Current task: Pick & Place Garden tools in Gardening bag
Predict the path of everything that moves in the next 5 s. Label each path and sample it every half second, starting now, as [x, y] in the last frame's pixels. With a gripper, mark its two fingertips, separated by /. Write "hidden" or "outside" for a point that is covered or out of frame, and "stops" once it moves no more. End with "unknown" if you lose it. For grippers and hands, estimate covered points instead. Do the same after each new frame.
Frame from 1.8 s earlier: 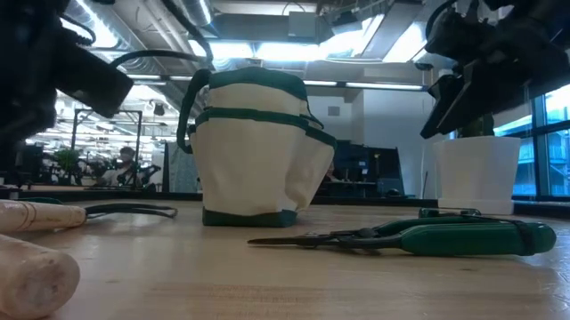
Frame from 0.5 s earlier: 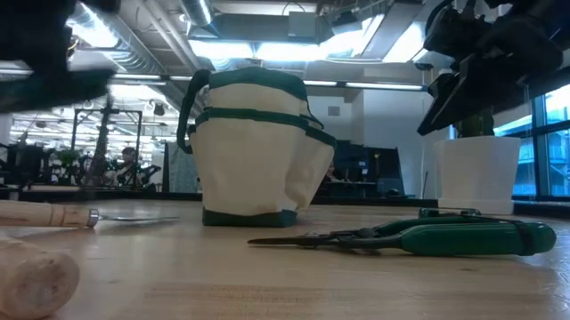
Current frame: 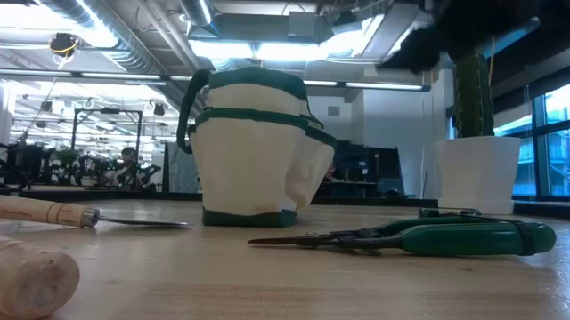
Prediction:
wooden-handled trowel: [76, 215] [85, 215] [89, 218] [82, 218] stops
robot's right gripper: [391, 53]/[374, 67] outside outside outside outside outside outside outside outside outside outside

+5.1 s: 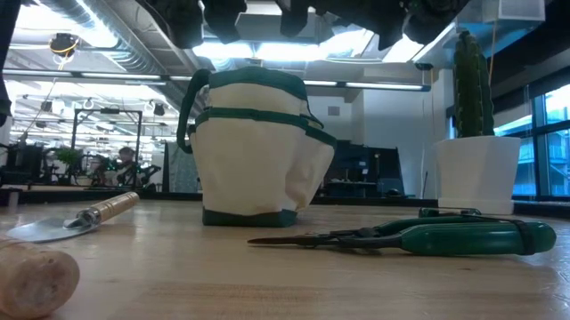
green pruning shears with loop strap: hidden hidden hidden [249, 25] [257, 12] [279, 28] [290, 34] [290, 44] [286, 56] [279, 72] hidden
robot's left gripper: outside outside outside outside [250, 13]/[238, 1] [232, 6]/outside outside outside outside outside outside
robot's right gripper: outside outside outside outside outside/[259, 1] [262, 38]/[264, 44] [273, 45]/[277, 51] [261, 84]/[267, 90] [263, 87]/[268, 93] [257, 100]/[263, 107] [252, 127]/[258, 133]

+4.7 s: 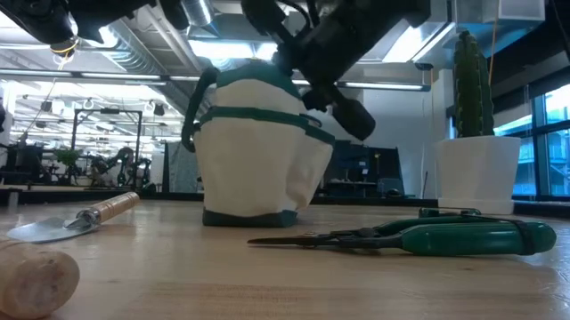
robot's right gripper: [249, 120]/[256, 126] [261, 118]/[267, 123] [279, 121]/[286, 125] [259, 126]/[266, 131] [259, 155]/[266, 158] [259, 163]/[266, 166] [261, 177]/[269, 180] [239, 156]/[274, 172] [234, 91]/[266, 110] [245, 46]/[270, 63] [281, 16]/[304, 18]

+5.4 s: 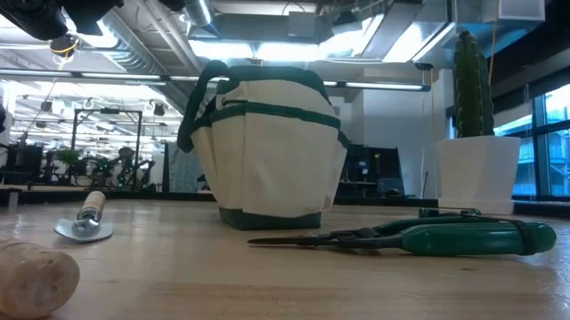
robot's left gripper: outside outside outside outside outside outside outside outside outside [241, 6]/outside outside
robot's right gripper: outside outside outside/[331, 9] outside outside/[282, 0] outside outside/[274, 10] outside outside/[365, 0] [416, 57]/[384, 93] [441, 38]/[405, 82]

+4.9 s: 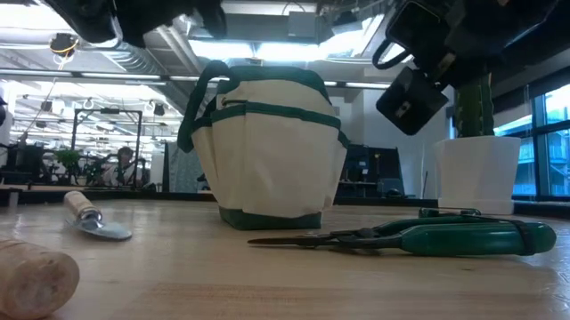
green-handled pointed snips: [419, 238] [419, 238] [419, 238] [419, 238] [419, 238] [419, 238] [417, 237] [416, 236] [414, 235] [409, 168] [403, 85]
robot's right gripper: [444, 50]/[408, 92] [434, 24]/[398, 70] [433, 66]/[403, 108] [451, 136]/[420, 167] [435, 154]/[403, 170] [454, 156]/[417, 169] [453, 232]/[412, 225] [438, 251]/[400, 239] [431, 260]/[421, 255] [443, 208]/[440, 207] [409, 47]/[409, 47]

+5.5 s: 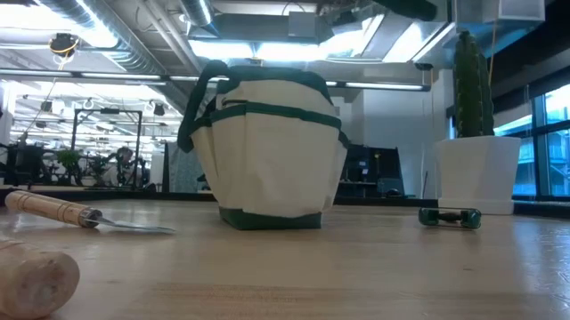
green-handled pointed snips: [396, 2] [338, 7] [312, 2] [301, 3] [291, 5] [287, 5] [288, 4] [288, 4] [285, 4] [283, 4] [274, 5]
robot's right gripper: [383, 2]/[385, 2] [343, 13]/[345, 12] outside [305, 4]/[307, 3] [302, 6]/[305, 5] [295, 10]/[298, 9] [300, 5]/[303, 4] [299, 5]/[301, 4] [295, 4]/[298, 3] [294, 5]/[296, 4] [271, 16]/[285, 10]

